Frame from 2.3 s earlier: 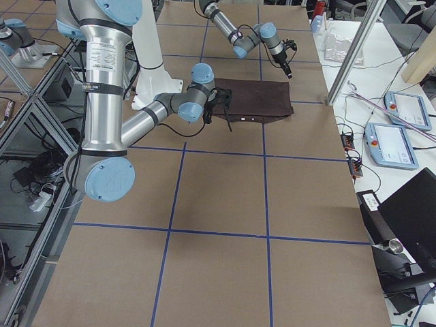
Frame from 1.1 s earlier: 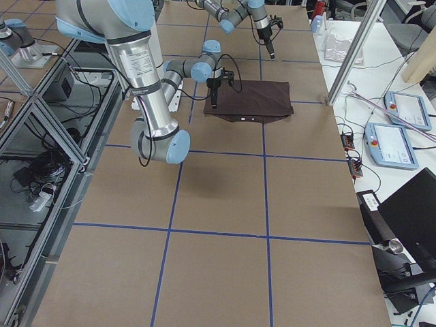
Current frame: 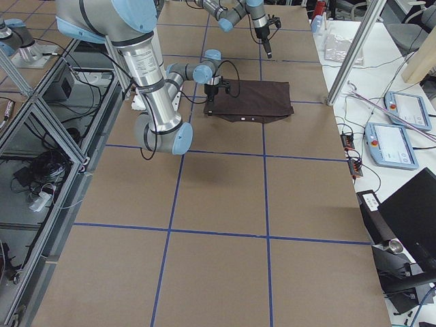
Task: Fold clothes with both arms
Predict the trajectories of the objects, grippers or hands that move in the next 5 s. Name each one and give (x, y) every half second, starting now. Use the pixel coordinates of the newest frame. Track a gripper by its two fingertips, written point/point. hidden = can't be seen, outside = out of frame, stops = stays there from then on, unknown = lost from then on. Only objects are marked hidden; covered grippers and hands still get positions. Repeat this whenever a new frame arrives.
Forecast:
robot's left gripper: (267, 52)/(270, 58) (267, 53)/(269, 59) (267, 53)/(269, 59) (267, 52)/(269, 58) (266, 52)/(268, 58) (266, 53)/(268, 58) (265, 53)/(267, 59) (264, 53)/(266, 59) (247, 57)/(252, 61) (209, 74)/(216, 78) (204, 77)/(210, 82)
robot's right gripper: (210, 107)/(210, 116) (210, 110)/(210, 118) (214, 117)/(214, 125) (218, 126)/(218, 134) (237, 110)/(238, 119) (258, 105)/(260, 114) (262, 113)/(263, 122) (268, 124)/(270, 133) (267, 108)/(269, 119) (250, 98)/(249, 111) (242, 93)/(240, 106)

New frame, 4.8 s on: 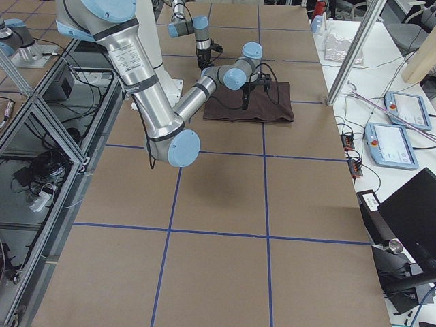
robot's left gripper: (203, 77)/(210, 81) (207, 77)/(214, 81) (210, 77)/(217, 82) stops
robot's right gripper: (243, 94)/(242, 107) (242, 92)/(240, 106) (242, 92)/(240, 105) (241, 93)/(239, 106) (242, 92)/(240, 106) (241, 92)/(239, 106) (234, 93)/(226, 104) (223, 102)/(213, 111) (215, 110)/(206, 119) (212, 112)/(202, 121) (210, 113)/(203, 120)

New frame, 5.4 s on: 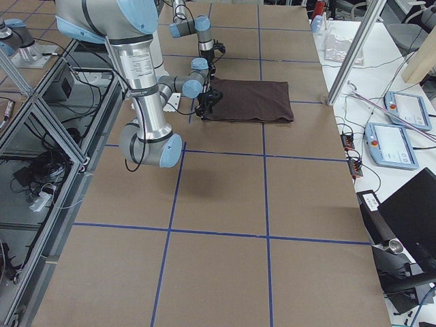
robot's left gripper: (212, 79)/(212, 79) (212, 79)/(212, 79) (212, 79)/(212, 79) (212, 78)/(212, 78) (208, 75)/(208, 75) (199, 74)/(200, 74) (211, 68)/(211, 68) (254, 72)/(255, 72) (270, 72)/(272, 73) (270, 65)/(276, 68) (270, 36)/(273, 40)
robot's right gripper: (210, 113)/(203, 120) (210, 112)/(204, 118) (209, 113)/(209, 113) (210, 109)/(210, 110) (205, 108)/(204, 108) (196, 104)/(196, 105) (222, 101)/(221, 101) (264, 102)/(264, 102) (280, 107)/(277, 114) (287, 103)/(281, 115) (292, 126)/(290, 140)

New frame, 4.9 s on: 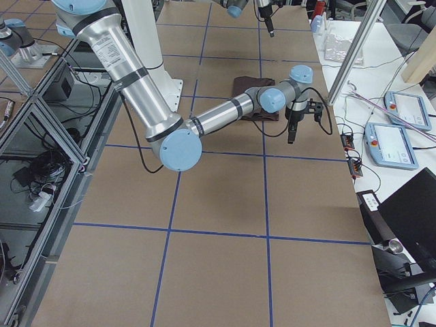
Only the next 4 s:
robot's left gripper: (271, 40)/(274, 44) (264, 1)/(261, 9) outside outside/(247, 1) outside/(244, 2) stops
robot's right gripper: (292, 122)/(290, 135) (271, 178)/(275, 198) (241, 213)/(247, 238) (234, 222)/(238, 248) (233, 221)/(234, 247) (242, 210)/(242, 236) (244, 207)/(244, 232) stops

